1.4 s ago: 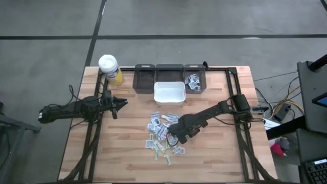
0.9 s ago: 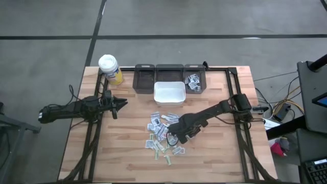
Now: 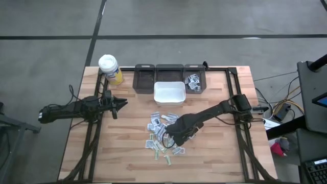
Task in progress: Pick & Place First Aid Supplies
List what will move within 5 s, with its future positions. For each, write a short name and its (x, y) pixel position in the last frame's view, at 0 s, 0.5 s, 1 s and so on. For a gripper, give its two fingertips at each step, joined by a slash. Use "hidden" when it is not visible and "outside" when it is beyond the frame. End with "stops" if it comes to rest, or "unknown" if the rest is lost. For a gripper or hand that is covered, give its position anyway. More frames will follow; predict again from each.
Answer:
robot's right gripper: (187, 137)/(191, 134) (187, 137)/(190, 135) (188, 136)/(189, 136) (190, 136)/(190, 136) (193, 130)/(193, 130) (191, 105)/(191, 105) (194, 80)/(194, 80) (193, 80)/(193, 80) (191, 81)/(191, 81) (191, 82)/(194, 80) (192, 100)/(195, 97)

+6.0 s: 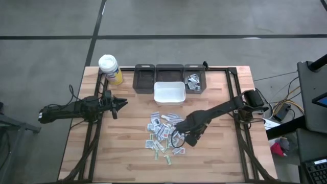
small white and blue packet: hidden hidden hidden (193, 134) (193, 134) hidden hidden hidden (192, 77) stops
robot's right gripper: (197, 136)/(200, 133) (195, 135)/(197, 132) (194, 135)/(197, 132) (195, 134)/(196, 133) (197, 132)/(197, 132) (198, 129)/(198, 129) (197, 112)/(197, 112) (198, 81)/(198, 81) (193, 74)/(193, 74) (193, 80)/(193, 80) (193, 80)/(196, 79)

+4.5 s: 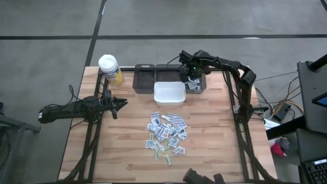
robot's right gripper: (193, 80)/(193, 80) (193, 80)/(196, 79) (192, 90)/(198, 88) (187, 110)/(192, 107) (180, 124)/(183, 121) (177, 131)/(179, 128) stops

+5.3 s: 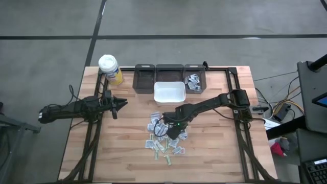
robot's right gripper: (176, 133)/(178, 131) (178, 132)/(178, 131) (177, 131)/(177, 131) (186, 128)/(186, 128) (195, 113)/(195, 113) (199, 85)/(199, 85) (196, 77)/(196, 77) (196, 80)/(196, 80) (194, 79)/(197, 79) (192, 92)/(196, 90) (188, 109)/(191, 107)

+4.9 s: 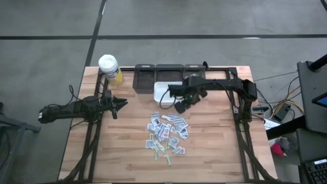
robot's right gripper: (189, 106)/(192, 104) (190, 117)/(192, 115) (189, 121)/(191, 118) (186, 123)/(188, 119) (181, 126)/(183, 123) (179, 129)/(181, 126) stops

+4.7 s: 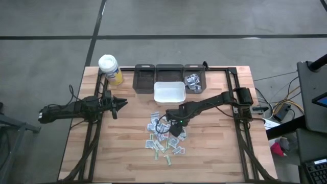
robot's right gripper: (177, 130)/(180, 126) (178, 129)/(180, 127) (179, 128)/(180, 128) (181, 127)/(181, 127) (183, 124)/(183, 124) (189, 117)/(189, 117) (195, 102)/(195, 102) (198, 80)/(198, 80) (196, 79)/(196, 79) (195, 78)/(195, 78) (193, 81)/(197, 80)

